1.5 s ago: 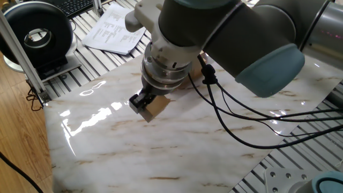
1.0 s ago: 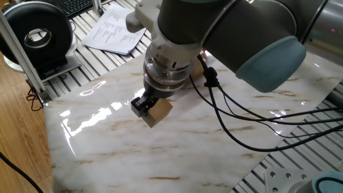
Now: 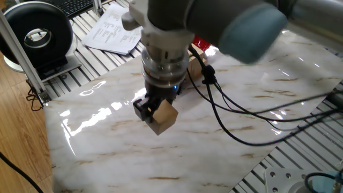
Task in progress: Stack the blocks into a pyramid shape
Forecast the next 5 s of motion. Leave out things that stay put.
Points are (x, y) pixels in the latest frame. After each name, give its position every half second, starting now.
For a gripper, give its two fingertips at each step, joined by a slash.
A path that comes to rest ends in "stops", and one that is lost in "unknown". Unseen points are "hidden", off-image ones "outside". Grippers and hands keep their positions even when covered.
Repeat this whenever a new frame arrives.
wooden cube block: (161, 117) (160, 109) (158, 100) (154, 97) (150, 97) (138, 88) (128, 79) (128, 75) (129, 76) (129, 72) (127, 64)
gripper: (159, 115)/(159, 115) (160, 106)/(160, 105) (157, 97)/(158, 97) (152, 95)/(152, 95) (148, 96)/(148, 96) (140, 91)/(140, 91) (126, 78)/(126, 78) (126, 73)/(126, 73) (127, 75)/(127, 75) (127, 73)/(127, 72) (124, 63)/(125, 63)

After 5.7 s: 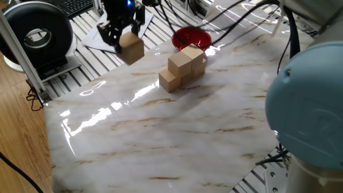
wooden cube block: (130, 49) (136, 29) (128, 30) (126, 31) (129, 32) (132, 34) (133, 32) (133, 29) (135, 27) (145, 23) (161, 15)
gripper: (128, 47)/(128, 47) (132, 30)/(132, 30) (123, 30)/(122, 30) (124, 36)/(124, 35) (127, 37)/(127, 36) (128, 38)/(128, 37) (130, 35)/(130, 35) (129, 31)/(129, 31) (132, 30)/(131, 29) (145, 25)/(145, 25) (162, 16)/(162, 16)

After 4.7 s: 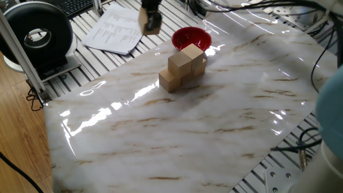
wooden cube block: (150, 21) (169, 12) (181, 26) (185, 30) (190, 33) (194, 35) (190, 37) (186, 39) (185, 42) (185, 43) (186, 45)
gripper: (147, 24)/(147, 23) (164, 15)/(164, 15) (174, 26)/(174, 26) (192, 37)/(192, 37) (194, 36)/(194, 36) (191, 38)/(191, 38) (188, 39)/(188, 39) (182, 42)/(182, 42) (181, 43)/(181, 43) (182, 46)/(181, 46) (183, 47)/(183, 47)

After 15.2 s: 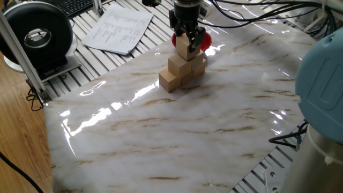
gripper: (185, 49)/(185, 48) (185, 49)/(183, 47) (184, 50)/(182, 48) (186, 51)/(180, 47) (188, 52)/(179, 45) (189, 54)/(178, 45) (191, 54)/(177, 44) (195, 52)/(176, 40) (196, 51)/(178, 39) (197, 40)/(180, 30) (192, 38)/(176, 28)

